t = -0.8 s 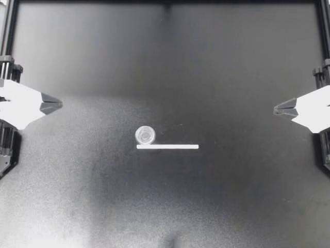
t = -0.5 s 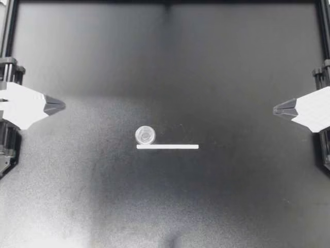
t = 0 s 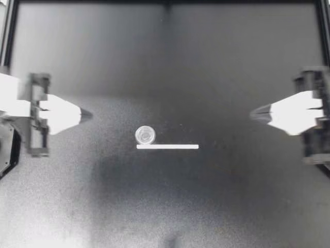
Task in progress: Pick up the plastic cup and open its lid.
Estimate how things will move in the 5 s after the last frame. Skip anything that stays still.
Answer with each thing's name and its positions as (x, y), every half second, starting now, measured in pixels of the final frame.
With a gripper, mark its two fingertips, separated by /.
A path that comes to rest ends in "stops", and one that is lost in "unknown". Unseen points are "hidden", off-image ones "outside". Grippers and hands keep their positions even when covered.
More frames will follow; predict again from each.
clear plastic cup with lid: (145, 135) (145, 135) (145, 135) (145, 135) (145, 135) (145, 135) (142, 136) stops
left gripper: (92, 114)/(92, 117) (103, 125)/(103, 127) (111, 122)/(113, 139) (128, 125)/(131, 146) (139, 127)/(141, 148) (144, 127)/(146, 148) (145, 128)/(147, 148) (145, 128)/(146, 148) (142, 130)/(143, 149) (141, 132)/(142, 148) (144, 131)/(145, 146)
right gripper: (251, 114)/(251, 117) (204, 124)/(204, 127) (173, 126)/(173, 129) (158, 129)/(158, 132) (151, 131)/(151, 134) (148, 133)/(148, 135) (150, 134)/(150, 137) (153, 134)/(153, 137) (152, 134)/(152, 137) (148, 134)/(148, 137) (147, 133)/(147, 136)

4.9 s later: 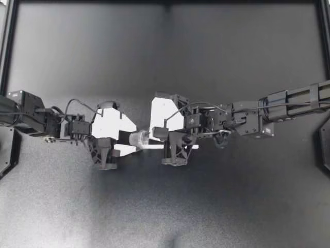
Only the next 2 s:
clear plastic cup with lid: (139, 139) (148, 129) (158, 119) (167, 109) (167, 109)
left gripper: (142, 133)/(143, 148) (152, 125)/(153, 139) (161, 118)/(163, 131) (171, 110)/(173, 122) (170, 110)/(173, 123)
right gripper: (144, 135)/(144, 137) (157, 127)/(157, 133) (170, 119)/(170, 129) (183, 111)/(183, 125) (177, 103)/(178, 119)

